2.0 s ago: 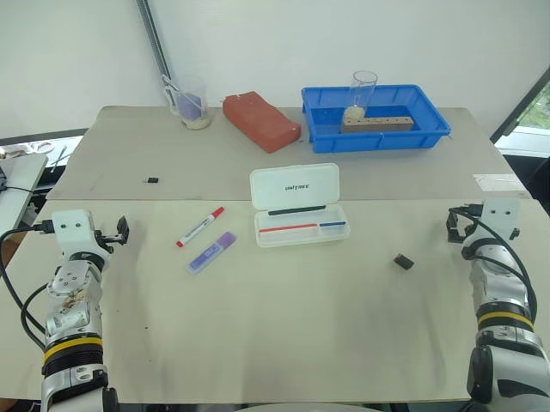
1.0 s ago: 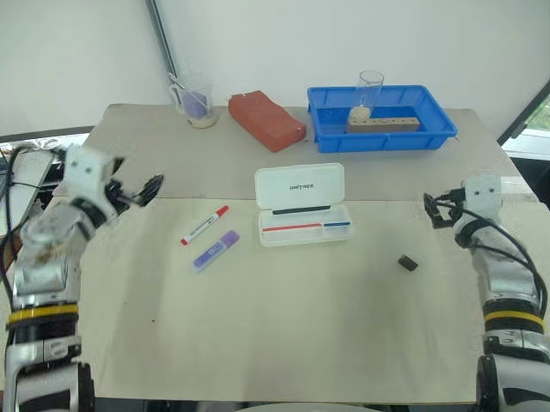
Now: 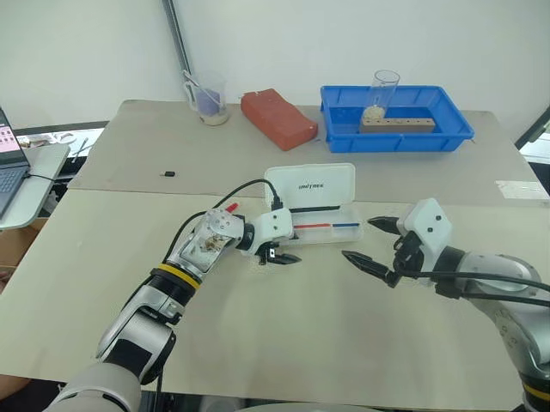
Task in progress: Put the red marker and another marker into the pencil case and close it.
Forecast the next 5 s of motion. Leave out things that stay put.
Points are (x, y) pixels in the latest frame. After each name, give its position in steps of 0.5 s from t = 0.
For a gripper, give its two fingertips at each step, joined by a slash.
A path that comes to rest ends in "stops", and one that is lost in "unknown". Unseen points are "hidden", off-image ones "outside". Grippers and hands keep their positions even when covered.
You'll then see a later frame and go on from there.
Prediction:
translucent white pencil case: (313, 204) (312, 222) (312, 242) (312, 241) (311, 243) (312, 243) (313, 243) (309, 242) (312, 244) (307, 243) (305, 243)
red and white marker: (214, 221) (216, 221) (217, 221) (217, 221) (217, 221) hidden (217, 221) (208, 215) (308, 189) (316, 247) (307, 251)
left gripper: (302, 260)/(299, 237) (298, 264)/(296, 258) (290, 294)/(291, 275) (287, 313)/(292, 272) (285, 303)/(288, 261) (278, 257)/(273, 220) (218, 233)/(197, 214) (204, 225)/(198, 221) (284, 203)/(280, 191) (291, 253)/(293, 237) (281, 259)/(279, 221)
right gripper: (341, 251)/(367, 221) (338, 259)/(361, 226) (335, 271)/(355, 234) (333, 270)/(352, 233) (332, 260)/(351, 223) (329, 249)/(346, 210) (276, 223)/(294, 176) (276, 224)/(294, 179) (335, 256)/(352, 218) (338, 264)/(356, 227) (333, 255)/(351, 220)

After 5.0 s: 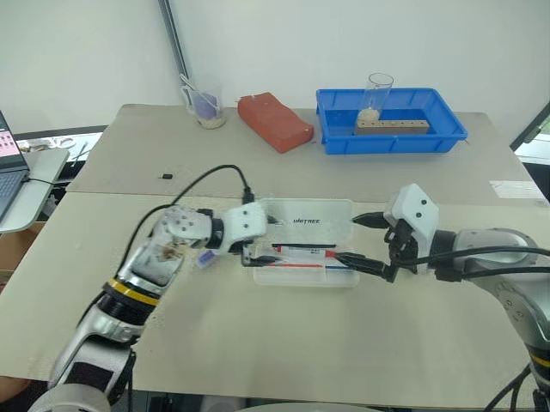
purple highlighter marker: (218, 250) (224, 246) (212, 237) (297, 264) (299, 269) (296, 272) stops
black eraser: (413, 268) (418, 270) (413, 269) hidden hidden hidden (414, 268) (401, 266) (367, 264) (344, 272) (337, 277)
left gripper: (281, 259)/(279, 221) (231, 263)/(211, 238) (214, 245)/(205, 234) (289, 273)/(287, 257) (301, 276)/(302, 247) (312, 276)/(316, 233) (327, 278)/(328, 225) (315, 292)/(317, 239) (307, 301)/(310, 249) (303, 303)/(306, 252) (286, 255)/(287, 223)
right gripper: (333, 255)/(351, 220) (283, 253)/(294, 209) (290, 253)/(302, 212) (330, 264)/(346, 227) (352, 269)/(372, 236) (378, 272)/(400, 244) (403, 276)/(424, 255) (394, 271)/(404, 260) (363, 268)/(367, 259) (343, 279)/(347, 259) (334, 258)/(346, 223)

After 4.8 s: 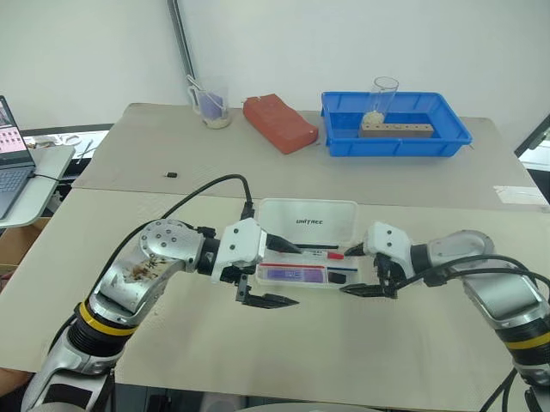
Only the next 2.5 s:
translucent white pencil case: (308, 244) (309, 243) (308, 243) (311, 259) (309, 265) (313, 266)
left gripper: (299, 303)/(302, 252) (267, 182)/(264, 179) (271, 195)/(266, 191) (290, 244)/(287, 239) (291, 253)/(290, 237) (224, 220)/(203, 189)
right gripper: (339, 289)/(344, 254) (326, 211)/(350, 177) (321, 209)/(345, 173) (343, 240)/(361, 205) (358, 249)/(374, 215) (374, 239)/(392, 210)

